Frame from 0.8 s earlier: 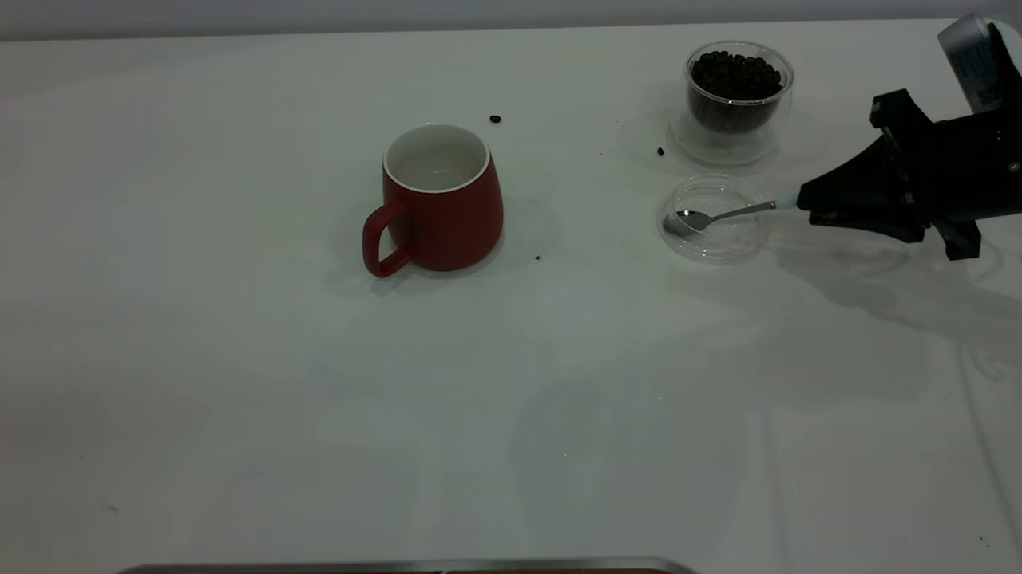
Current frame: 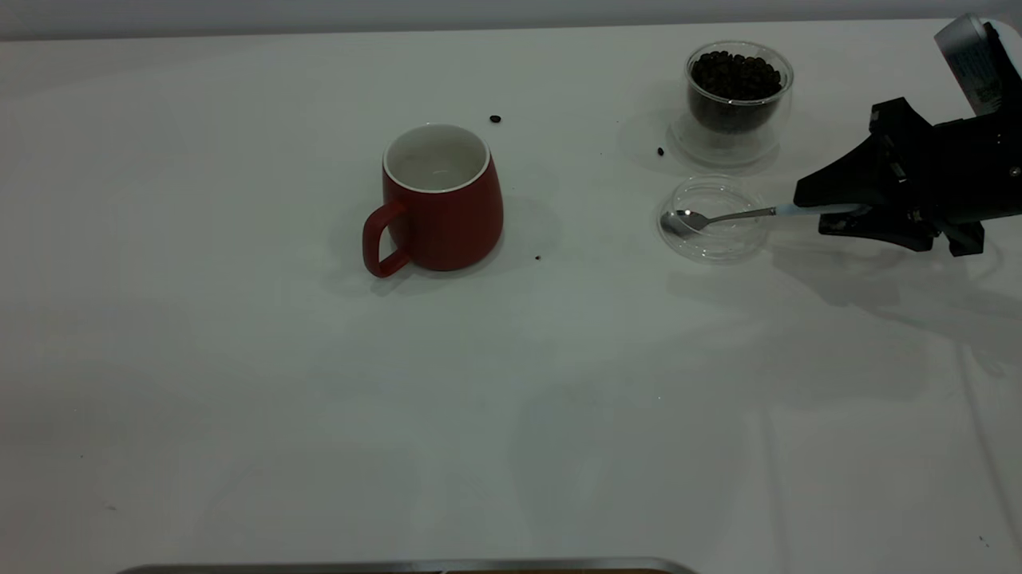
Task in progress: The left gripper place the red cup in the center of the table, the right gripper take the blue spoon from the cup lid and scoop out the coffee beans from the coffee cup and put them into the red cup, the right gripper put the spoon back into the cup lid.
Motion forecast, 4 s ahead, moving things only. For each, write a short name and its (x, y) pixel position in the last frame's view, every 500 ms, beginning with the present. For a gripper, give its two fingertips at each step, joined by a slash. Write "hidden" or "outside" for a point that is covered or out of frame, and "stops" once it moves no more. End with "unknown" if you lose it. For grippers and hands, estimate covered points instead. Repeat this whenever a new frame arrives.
robot's right gripper: (799, 198)/(822, 227) (803, 207)/(833, 240) (787, 231)/(822, 260) (791, 239)/(826, 266) (896, 68)/(943, 93) outside outside outside outside

